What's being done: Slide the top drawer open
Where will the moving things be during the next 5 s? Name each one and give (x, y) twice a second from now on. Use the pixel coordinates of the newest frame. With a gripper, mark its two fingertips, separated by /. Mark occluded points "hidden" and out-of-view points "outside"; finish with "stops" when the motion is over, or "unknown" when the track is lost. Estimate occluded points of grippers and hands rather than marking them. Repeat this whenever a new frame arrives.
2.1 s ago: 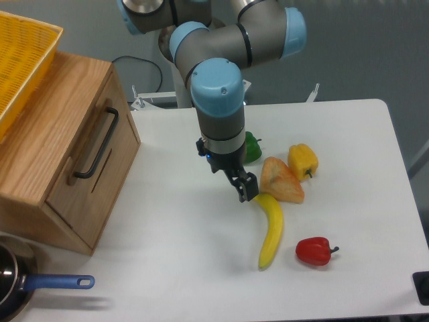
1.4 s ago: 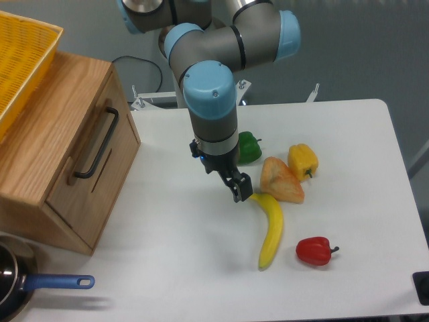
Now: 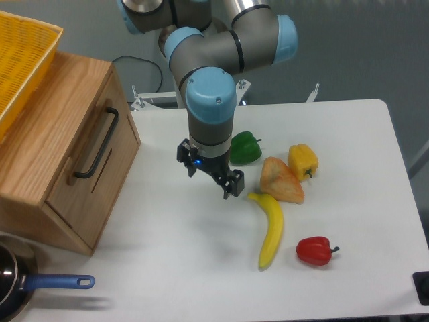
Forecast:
gripper: (227, 196)/(194, 176) (203, 191)/(168, 173) (177, 179)/(140, 162) (167, 174)/(129, 156) (153, 170)/(114, 153) (147, 158)/(106, 141) (143, 155)/(103, 138) (142, 156)/(103, 139) (139, 156)/(100, 139) (140, 159)/(101, 142) (140, 160)/(101, 143)

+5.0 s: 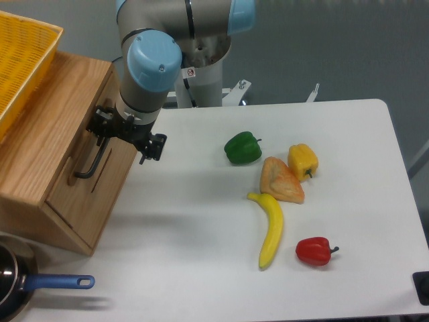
wooden top drawer with black handle: (28, 141) (34, 142) (46, 145) (62, 149) (77, 153) (92, 157) (106, 160) (118, 163) (129, 166) stops
gripper: (140, 160)/(101, 143) (145, 164)/(106, 147) (159, 167)/(120, 151) (173, 168)/(134, 153) (190, 168)/(150, 155) (202, 168)/(162, 156) (216, 167)/(176, 155) (233, 166)/(194, 155) (243, 165)/(203, 154) (240, 163)/(200, 153) (241, 157)/(200, 145)

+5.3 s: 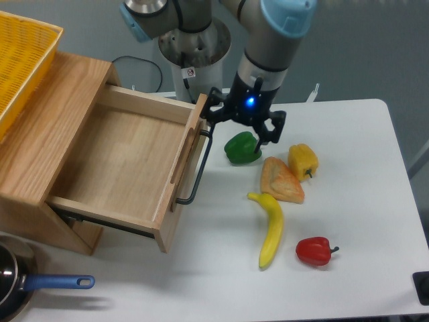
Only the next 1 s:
gripper: (252, 149)/(211, 135) (287, 139)/(247, 121) (309, 148)/(275, 125)

